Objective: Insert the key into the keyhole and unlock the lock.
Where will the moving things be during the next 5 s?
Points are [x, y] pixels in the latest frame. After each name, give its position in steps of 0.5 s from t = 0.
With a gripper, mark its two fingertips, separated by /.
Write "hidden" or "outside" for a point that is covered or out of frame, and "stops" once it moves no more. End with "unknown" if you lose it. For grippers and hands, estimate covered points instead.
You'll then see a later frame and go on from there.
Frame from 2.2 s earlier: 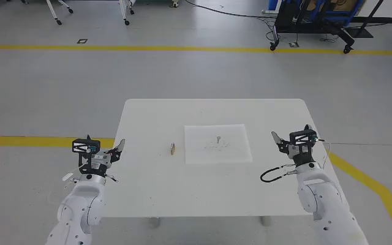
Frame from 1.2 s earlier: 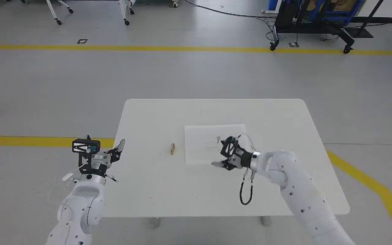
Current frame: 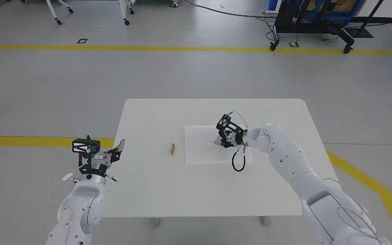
small silver key: [219, 140] [220, 139] [221, 138] [222, 138] [216, 138] [193, 135] [194, 134] [192, 135] [190, 134] [189, 133] [187, 133]
robot's left gripper: [89, 136]/[128, 140] [89, 136]/[128, 140] [89, 136]/[128, 140] [89, 136]/[128, 140] [116, 132]/[148, 142] [178, 127]/[161, 135] [188, 131]/[187, 138] [191, 133]/[189, 138] [190, 133]/[188, 137] [189, 134]/[189, 136] [188, 133]/[188, 133]
robot's right gripper: [213, 144]/[220, 135] [216, 139]/[216, 139] [217, 136]/[217, 136] [223, 137]/[223, 136] [214, 138]/[214, 138] [193, 131]/[193, 131] [196, 130]/[196, 130] [192, 132]/[192, 132] [190, 131]/[190, 131] [189, 131]/[189, 131] [190, 136]/[187, 131]

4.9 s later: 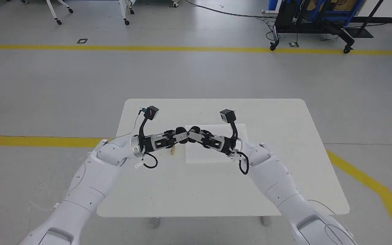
small silver key: [188, 133] [185, 133] [193, 153] [193, 154] [195, 152] [203, 145] [216, 140] stops
robot's left gripper: [189, 135]/[189, 135] [184, 135]/[184, 135] [192, 154]/[192, 154] [193, 156]/[193, 156] [192, 155]/[192, 155] [174, 131]/[182, 141] [160, 136]/[186, 151] [171, 141]/[183, 147] [175, 145]/[175, 145] [176, 148]/[177, 148] [173, 148]/[178, 151]
robot's right gripper: [188, 134]/[187, 132] [201, 146]/[200, 134] [198, 159]/[200, 150] [193, 155]/[194, 152] [194, 155]/[194, 155] [209, 144]/[209, 144] [218, 141]/[218, 141] stops

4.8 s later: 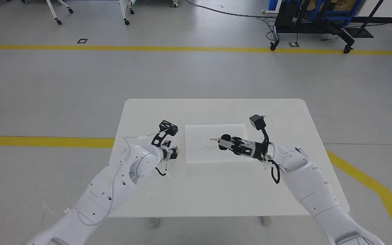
small silver key: [216, 140] [216, 140] [216, 140] [215, 137] [210, 125] [207, 114] [219, 114] [221, 119] [217, 131] stops
brass padlock: [175, 149] [175, 148] [177, 143] [187, 134] [190, 133] [192, 126] [196, 127] [199, 126] [204, 126] [207, 125] [207, 126]
robot's left gripper: [170, 146]/[182, 152] [176, 148]/[177, 148] [176, 147]/[176, 147] [188, 128]/[188, 128] [194, 126]/[194, 126] [195, 120]/[195, 120] [200, 124]/[200, 124] [204, 123]/[204, 123] [208, 122]/[208, 122] stops
robot's right gripper: [218, 141]/[218, 141] [218, 141]/[218, 141] [218, 141]/[218, 141] [218, 141]/[218, 141] [211, 124]/[211, 124] [208, 117]/[208, 117] [221, 117]/[221, 117] [227, 122]/[227, 122] [218, 135]/[218, 135] stops

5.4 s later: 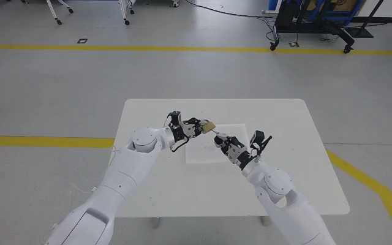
small silver key: [216, 132] [216, 133] [216, 133] [217, 133] [216, 132] [218, 128] [217, 125] [215, 124] [214, 126] stops
robot's left gripper: [210, 122]/[210, 121] [210, 122]/[210, 121] [210, 123]/[210, 122] [209, 122]/[209, 122] [210, 121]/[210, 121] [209, 121]/[209, 120] [205, 114]/[205, 114] [206, 118]/[206, 118] stops
robot's right gripper: [217, 133]/[217, 134] [217, 134]/[217, 135] [217, 134]/[217, 134] [218, 132]/[218, 133] [218, 131]/[218, 131] [220, 128]/[220, 128] [216, 125]/[216, 125] [224, 121]/[224, 122] [213, 127]/[213, 127] [209, 131]/[209, 131] [216, 125]/[216, 125]

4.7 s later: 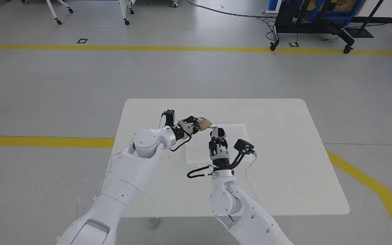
small silver key: [213, 127] [212, 127] [211, 127] [207, 134] [206, 135] [208, 134] [209, 133] [205, 135] [203, 140] stops
robot's right gripper: [215, 127]/[215, 127] [215, 125]/[215, 125] [212, 130]/[212, 130] [206, 139]/[206, 139] [206, 138]/[206, 138] [206, 137]/[206, 138] [207, 136]/[207, 136] [203, 139]/[203, 140] [201, 144]/[201, 144] stops

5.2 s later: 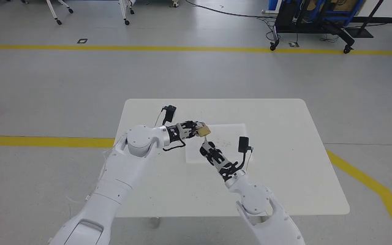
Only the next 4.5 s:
small silver key: [206, 139] [206, 140] [206, 141] [208, 141] [210, 133] [210, 126] [211, 128] [212, 129] [214, 130] [214, 134]
brass padlock: [203, 129] [203, 130] [204, 133] [205, 135] [206, 128] [206, 120] [207, 122] [208, 123] [210, 124] [211, 127]
robot's left gripper: [205, 125]/[205, 125] [205, 126]/[205, 126] [206, 129]/[206, 129] [208, 133]/[208, 133] [207, 120]/[207, 119] [208, 114]/[208, 114] [210, 116]/[210, 115] [210, 117]/[210, 117] [212, 119]/[212, 118] [213, 121]/[213, 121]
robot's right gripper: [203, 143]/[203, 143] [203, 144]/[203, 144] [203, 143]/[203, 143] [205, 141]/[205, 143] [205, 137]/[210, 152] [226, 130]/[209, 150] [210, 129]/[204, 137] [214, 128]/[210, 134] [213, 131]/[213, 131] [217, 133]/[217, 134]

